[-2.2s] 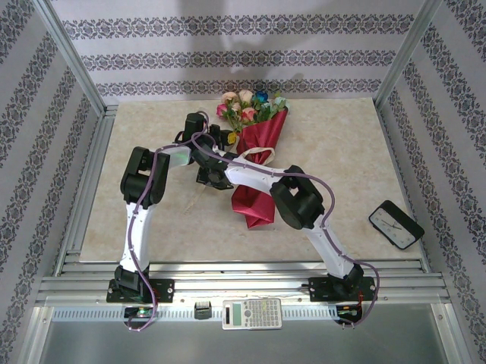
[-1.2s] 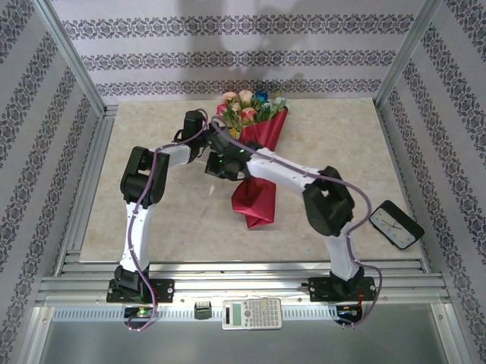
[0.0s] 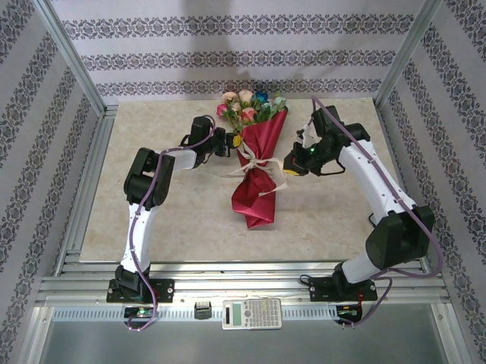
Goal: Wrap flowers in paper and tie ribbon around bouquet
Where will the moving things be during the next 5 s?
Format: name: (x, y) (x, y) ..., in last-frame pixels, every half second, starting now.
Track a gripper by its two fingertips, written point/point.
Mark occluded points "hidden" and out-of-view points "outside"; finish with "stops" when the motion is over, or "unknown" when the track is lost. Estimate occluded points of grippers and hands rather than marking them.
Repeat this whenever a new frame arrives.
cream ribbon: (255, 166) (257, 167) (256, 169) (257, 170) (257, 170) (258, 171) (260, 174) stops
robot's left gripper: (239, 138)/(239, 138) (238, 137)/(238, 137) (224, 153)/(226, 143) (249, 164)/(255, 152) (253, 168)/(259, 156) (252, 171)/(258, 160) (249, 168)/(252, 165) (246, 171)/(246, 171) (246, 170)/(246, 170) (247, 171)/(247, 171) (248, 174)/(248, 174)
robot's right gripper: (284, 170)/(284, 170) (301, 180)/(301, 180) (294, 184)/(294, 184) (294, 184)/(294, 185) (295, 187)/(295, 187) (294, 186)/(295, 186) (294, 191)/(294, 191) (287, 191)/(292, 194) (273, 164)/(277, 169) (265, 166)/(268, 171) (262, 169)/(265, 175)

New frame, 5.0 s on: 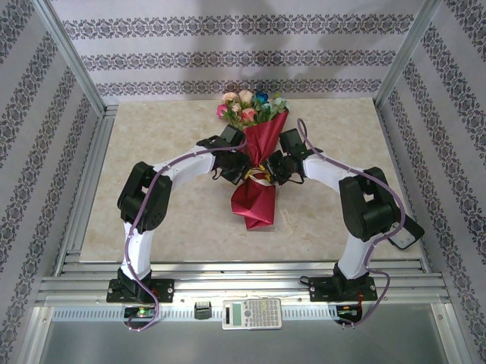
robot's left gripper: (248, 174)/(248, 174) (248, 174)/(248, 174) (244, 175)/(250, 167) (245, 174)/(250, 164) (247, 171)/(251, 160) (248, 172)/(252, 160) (251, 169)/(254, 156) (253, 165)/(255, 159) (253, 166)/(255, 161) (254, 163)/(254, 163) (253, 162)/(253, 162)
robot's right gripper: (262, 169)/(265, 175) (262, 171)/(263, 172) (261, 162)/(261, 162) (259, 159)/(259, 159) (259, 164)/(259, 165) (258, 160)/(258, 161) (257, 164)/(257, 164) (258, 165)/(258, 165) (257, 164)/(257, 164) (258, 168)/(258, 168) (258, 168)/(258, 169)

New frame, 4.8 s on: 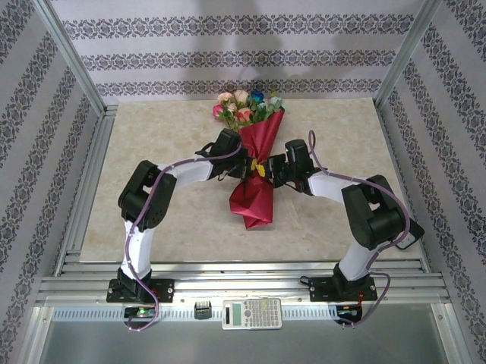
robot's left gripper: (253, 163)/(253, 163) (253, 163)/(253, 163) (254, 160)/(254, 160) (254, 161)/(254, 161) (254, 161)/(254, 161) (254, 161)/(254, 161) (254, 161)/(254, 161) (254, 166)/(254, 159) (243, 174)/(245, 160) (228, 177)/(229, 159) (237, 180)/(235, 155)
robot's right gripper: (259, 169)/(259, 169) (257, 171)/(257, 171) (260, 169)/(260, 173) (265, 151)/(266, 158) (259, 160)/(259, 168) (259, 161)/(259, 168) (259, 161)/(259, 165) (260, 162)/(260, 162) (264, 159)/(264, 160) stops

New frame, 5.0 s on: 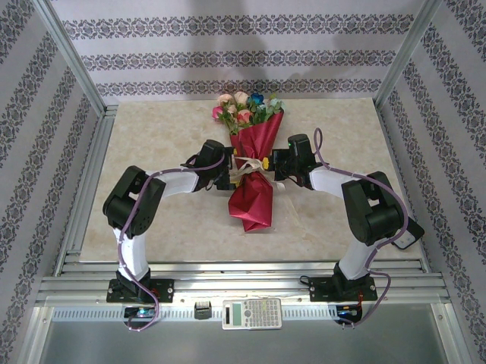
robot's left gripper: (236, 180)/(235, 155) (241, 173)/(241, 160) (236, 171)/(236, 171) (236, 172)/(236, 172) (236, 178)/(236, 178) (242, 169)/(242, 169) stops
robot's right gripper: (264, 161)/(264, 162) (264, 161)/(264, 162) (270, 159)/(270, 159) (281, 158)/(281, 158) (287, 157)/(287, 158) (286, 155)/(285, 164) (271, 159)/(272, 168) (269, 161)/(270, 166) (269, 163)/(269, 163) (276, 162)/(276, 162) (285, 162)/(285, 163)

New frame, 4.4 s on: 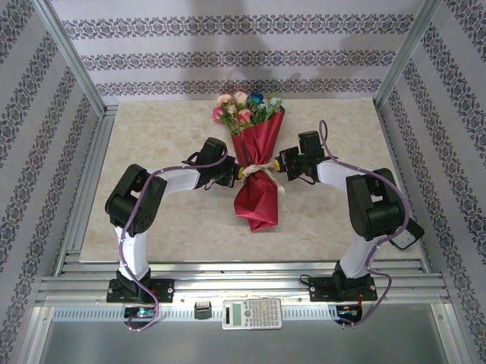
cream ribbon: (260, 171) (259, 172) (259, 173) (258, 174) (255, 174) (251, 175) stops
robot's left gripper: (242, 171)/(242, 171) (240, 171)/(240, 171) (238, 171)/(238, 171) (233, 173)/(233, 173) (232, 174)/(232, 174) (225, 174)/(225, 174) (226, 172)/(226, 172) (226, 172)/(226, 172) (229, 172)/(229, 172) (227, 177)/(229, 168) (202, 167)/(213, 142)
robot's right gripper: (275, 163)/(275, 163) (283, 162)/(283, 162) (290, 163)/(290, 164) (293, 163)/(293, 163) (296, 163)/(296, 163) (303, 161)/(303, 166) (264, 165)/(265, 175) (263, 165)/(263, 166) (278, 164)/(278, 165) (283, 163)/(283, 165) (305, 133)/(316, 157)

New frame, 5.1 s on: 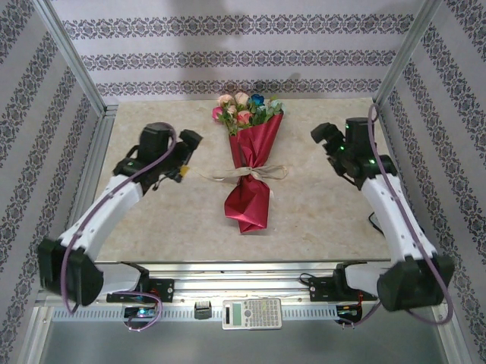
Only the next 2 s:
robot's left gripper: (187, 166)/(199, 142) (127, 209)/(155, 201) (126, 191)/(152, 183) (123, 177)/(149, 171) (137, 179)/(162, 176)
robot's right gripper: (316, 134)/(331, 157) (323, 192)/(350, 197) (317, 165)/(342, 167) stops

